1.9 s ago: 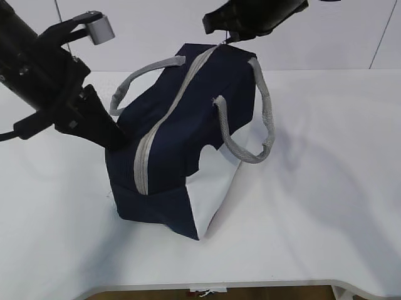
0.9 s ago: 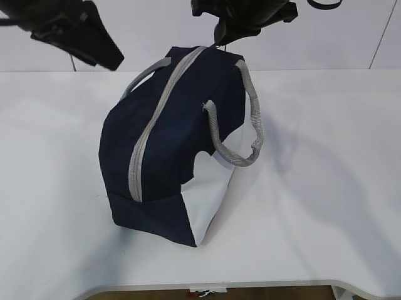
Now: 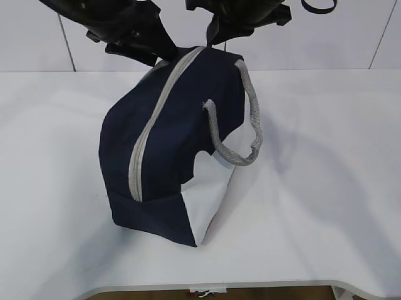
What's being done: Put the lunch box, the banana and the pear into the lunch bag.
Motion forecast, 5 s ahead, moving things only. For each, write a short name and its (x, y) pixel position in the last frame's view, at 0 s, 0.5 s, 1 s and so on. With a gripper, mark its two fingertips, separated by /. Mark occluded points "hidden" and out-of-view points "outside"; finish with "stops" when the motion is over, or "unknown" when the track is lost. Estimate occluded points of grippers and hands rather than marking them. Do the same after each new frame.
navy and white lunch bag: (175, 142) (175, 142) (173, 145) (171, 146) (170, 147) (169, 143) (168, 138) (166, 140) (161, 141) (158, 144) (157, 146)
robot's left gripper: (176, 62)/(194, 57) (186, 73)/(203, 67) (195, 80)/(197, 79) (183, 72)/(183, 72) (183, 79)/(183, 79) (177, 75)/(178, 75) (176, 58)/(177, 58) (176, 64)/(177, 64) (170, 59)/(170, 59) (175, 65)/(176, 65) (174, 65)/(175, 66)
robot's right gripper: (210, 41)/(210, 41) (206, 35)/(207, 36) (206, 35)/(207, 35) (205, 33)/(206, 33) (203, 32)/(204, 32) (210, 44)/(211, 44) (212, 44)/(213, 44) (210, 57)/(211, 57) (210, 60)/(211, 61) (221, 80)/(222, 80) (220, 89)/(221, 89)

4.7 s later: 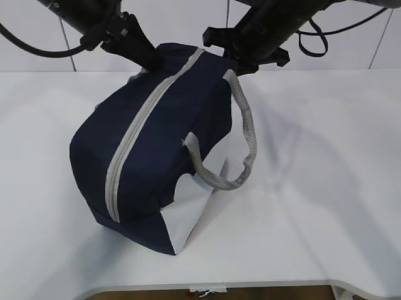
robot's left gripper: (175, 65)/(176, 65) (174, 66)/(174, 66) (174, 66)/(174, 66) (174, 64)/(175, 65) (169, 52)/(182, 52) (109, 52)/(125, 53) (40, 44)/(63, 43) outside outside stops
robot's right gripper: (219, 79)/(220, 79) (219, 88)/(220, 88) (218, 88)/(226, 89) (213, 65)/(231, 68) (242, 33)/(262, 34) (257, 9)/(280, 11) (319, 38)/(345, 39) outside outside stops

